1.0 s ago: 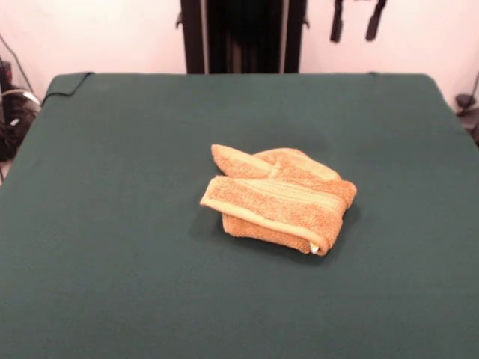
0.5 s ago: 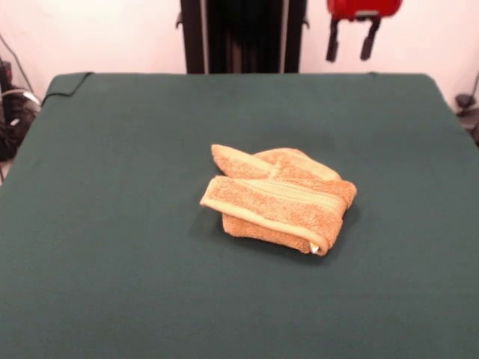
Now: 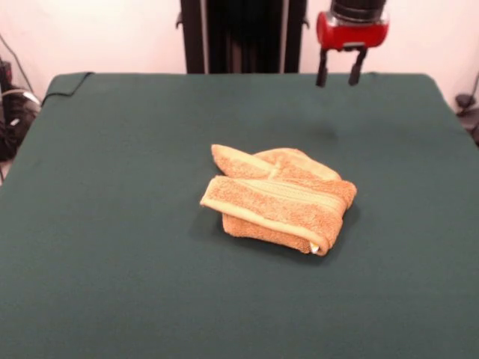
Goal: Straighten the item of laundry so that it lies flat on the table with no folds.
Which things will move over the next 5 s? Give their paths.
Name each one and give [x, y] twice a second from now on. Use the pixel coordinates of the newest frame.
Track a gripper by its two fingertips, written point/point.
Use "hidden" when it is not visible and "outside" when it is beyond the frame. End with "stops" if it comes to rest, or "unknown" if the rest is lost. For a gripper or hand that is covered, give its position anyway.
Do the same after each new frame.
gripper: [353, 84]/[329, 85] [355, 54]/[329, 54] [362, 51]/[334, 51] [319, 86]/[288, 84] [268, 120]/[237, 116] [252, 139]/[221, 136] [255, 151]/[224, 147] [270, 164]/[237, 162] [270, 184]/[236, 182] [266, 194]/[233, 192] [267, 190]/[235, 188]

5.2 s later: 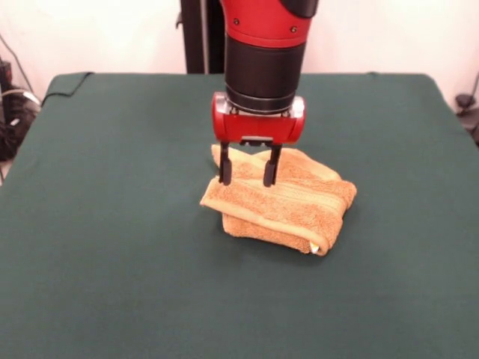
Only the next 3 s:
gripper: [271, 180]/[240, 178] [270, 174]/[240, 173] [268, 176]/[238, 175] [268, 177]/[238, 176] [267, 187]/[238, 186] [265, 203]/[237, 203] [264, 204]/[239, 204]

